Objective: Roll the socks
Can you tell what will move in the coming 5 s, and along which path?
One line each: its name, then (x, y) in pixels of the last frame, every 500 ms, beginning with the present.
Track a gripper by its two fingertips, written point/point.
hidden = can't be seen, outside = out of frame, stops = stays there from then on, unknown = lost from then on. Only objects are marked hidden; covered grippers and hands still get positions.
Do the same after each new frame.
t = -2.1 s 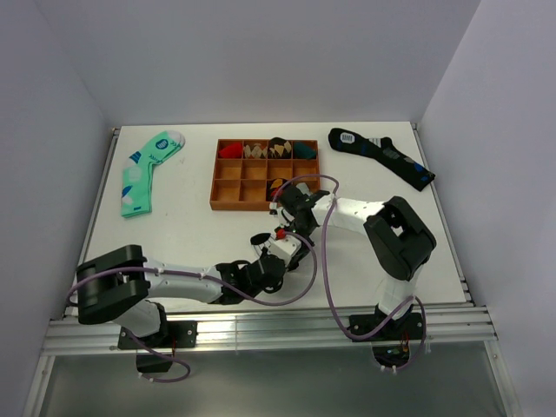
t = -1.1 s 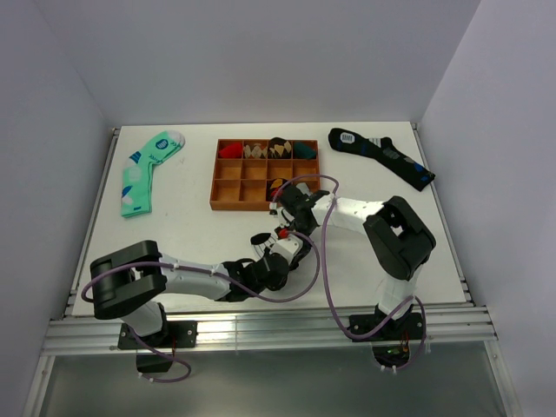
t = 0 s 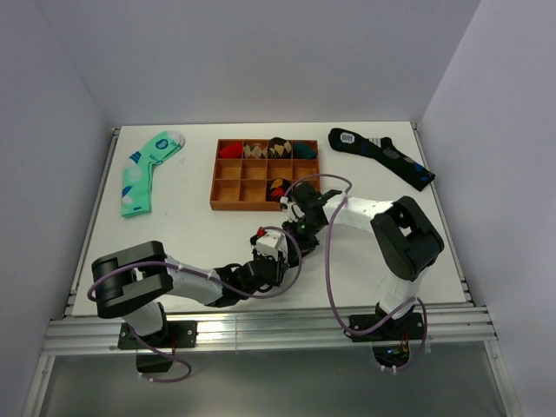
white striped sock with black toe: (275, 255) (278, 255) (278, 256) (278, 258) (272, 257) (262, 254) stops
robot's left gripper: (281, 264)/(286, 267) (286, 266)/(288, 266) (291, 272)/(292, 272) (287, 272)/(288, 272) (279, 272)/(280, 272) (266, 268)/(267, 267) (261, 268)/(262, 267) stops
robot's right gripper: (290, 262)/(293, 261) (290, 250)/(297, 249) (291, 237)/(301, 236) (300, 247)/(310, 246) (295, 249)/(304, 246) (276, 260)/(283, 252) (265, 271)/(271, 263) (259, 262)/(265, 254) (264, 260)/(271, 252) (266, 267)/(273, 258) (264, 268)/(270, 259)

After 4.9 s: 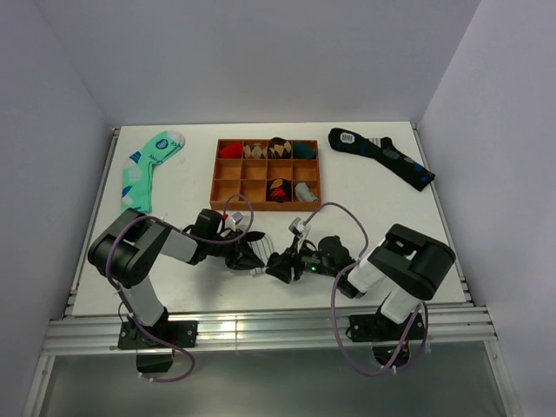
white striped sock with black toe: (259, 254) (259, 254) (258, 253) (256, 252) (249, 250) (242, 246) (238, 244) stops
robot's left gripper: (260, 268)/(261, 268) (260, 268)/(261, 268) (259, 268)/(260, 267) (254, 266)/(255, 266) (248, 261)/(251, 259) (234, 253)/(240, 250) (219, 253)/(227, 249) (219, 268)/(226, 262) (226, 272)/(231, 263) (223, 266)/(227, 257) (221, 262)/(224, 253)
robot's right gripper: (265, 269)/(271, 261) (259, 262)/(265, 253) (258, 261)/(265, 253) (258, 257)/(265, 250) (253, 252)/(257, 250) (247, 249)/(250, 247) (241, 247)/(245, 246) (240, 248)/(245, 246) (240, 249)/(244, 248) stops

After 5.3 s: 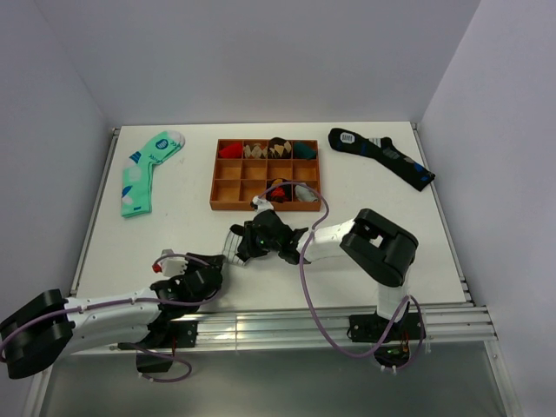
white striped sock with black toe: (236, 245) (237, 246) (237, 247) (237, 247) (238, 248) (243, 249) (237, 254) stops
robot's left gripper: (218, 265)/(222, 255) (219, 263)/(223, 251) (218, 258)/(222, 247) (222, 257)/(225, 251) (224, 256)/(225, 253) (227, 254)/(229, 252) (216, 259)/(219, 257) (217, 259)/(220, 257) stops
robot's right gripper: (241, 253)/(245, 252) (242, 254)/(245, 253) (242, 254)/(245, 254) (242, 254)/(245, 254) (242, 254)/(246, 254) (251, 256)/(258, 255) (269, 261)/(277, 259) (247, 277)/(255, 271) (227, 275)/(236, 268) stops

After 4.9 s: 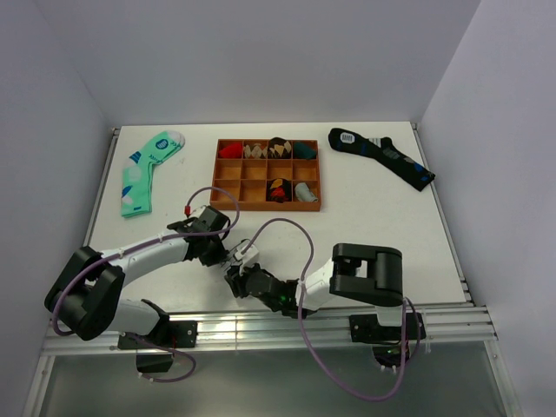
white striped sock with black toe: (239, 257) (240, 256) (242, 257) (244, 257) (246, 258) (245, 258) (245, 260) (251, 264) (256, 265) (261, 266) (264, 265)
robot's left gripper: (221, 261)/(224, 259) (222, 261)/(226, 259) (224, 261)/(227, 260) (225, 261)/(229, 260) (226, 261)/(229, 259) (225, 262)/(229, 260) (219, 259)/(227, 253) (224, 259)/(232, 254) (233, 261)/(242, 257) (241, 263)/(250, 259) (248, 260)/(252, 258)
robot's right gripper: (224, 276)/(234, 269) (228, 271)/(238, 264) (228, 270)/(240, 261) (228, 272)/(241, 262) (230, 273)/(241, 265) (235, 270)/(241, 267) (240, 269)/(244, 268) (249, 272)/(252, 272) (253, 273)/(256, 274) stops

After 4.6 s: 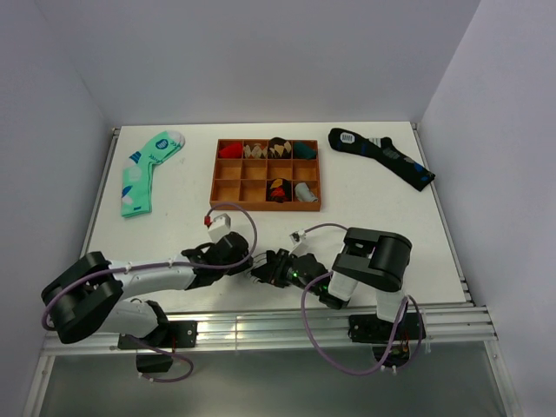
white striped sock with black toe: (262, 266) (265, 265) (267, 265) (269, 265) (267, 267) (263, 270) (261, 272) (260, 272) (258, 273) stops
robot's right gripper: (254, 273)/(257, 274) (255, 272)/(259, 273) (264, 268)/(273, 270) (282, 265)/(287, 266) (290, 273)/(297, 273) (266, 276)/(276, 272) (253, 279)/(263, 272) (246, 280)/(255, 274) (244, 283)/(254, 277) (247, 284)/(258, 279) (249, 283)/(260, 279)

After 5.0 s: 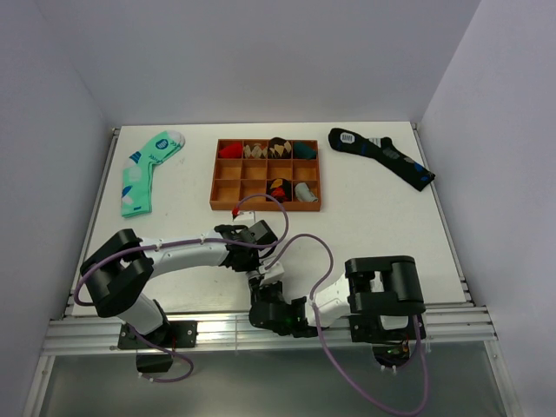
white striped sock with black toe: (259, 277) (261, 278) (263, 281) (265, 286) (266, 288) (262, 283) (256, 275) (257, 269) (260, 269) (259, 274) (258, 276)
robot's left gripper: (247, 266)/(252, 266) (248, 266)/(253, 265) (247, 268)/(253, 266) (249, 263)/(257, 260) (241, 276)/(251, 272) (244, 276)/(254, 272) (243, 274)/(252, 270) (237, 279)/(246, 274) (239, 238)/(248, 234) (252, 251)/(262, 251) (255, 262)/(267, 266)
robot's right gripper: (250, 282)/(260, 279) (256, 281)/(261, 280) (259, 285)/(263, 284) (265, 291)/(268, 291) (266, 291)/(269, 292) (261, 288)/(263, 289) (253, 279)/(255, 280) (257, 269)/(259, 270) (261, 272)/(264, 271) (259, 278)/(262, 277) (258, 280)/(261, 280)

